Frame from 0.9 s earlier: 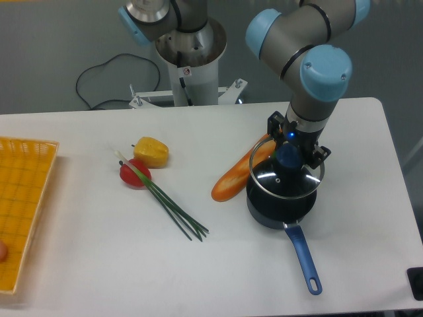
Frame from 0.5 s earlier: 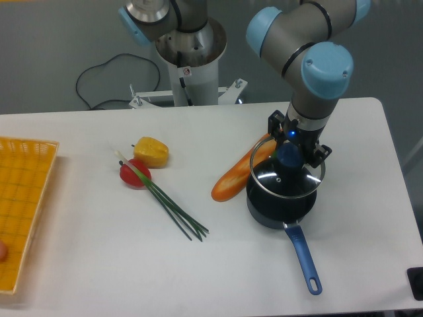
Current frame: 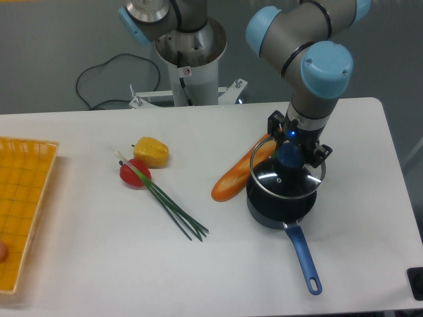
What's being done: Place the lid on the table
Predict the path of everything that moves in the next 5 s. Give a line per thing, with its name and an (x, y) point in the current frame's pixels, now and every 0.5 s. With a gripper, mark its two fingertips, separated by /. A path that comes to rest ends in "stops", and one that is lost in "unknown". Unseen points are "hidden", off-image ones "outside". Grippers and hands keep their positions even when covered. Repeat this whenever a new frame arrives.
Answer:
glass lid with blue knob: (288, 167) (285, 169) (271, 180) (255, 198) (239, 216) (233, 235) (231, 247) (232, 254) (235, 255) (238, 258) (240, 263)
gripper: (300, 164)/(282, 151) (298, 165)/(279, 153) (282, 172)/(263, 162) (261, 189)/(240, 183) (251, 205)/(228, 203) (247, 223)/(224, 222) (240, 235)/(218, 234) (243, 242)/(222, 241) (247, 243)/(226, 241) (249, 248)/(228, 246) (251, 253)/(231, 251)

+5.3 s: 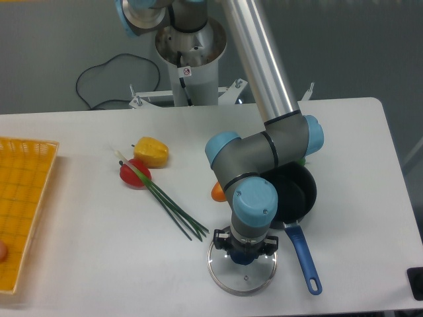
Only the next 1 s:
gripper: (253, 254)/(233, 252) (258, 255)/(230, 251) (264, 253)/(228, 248)

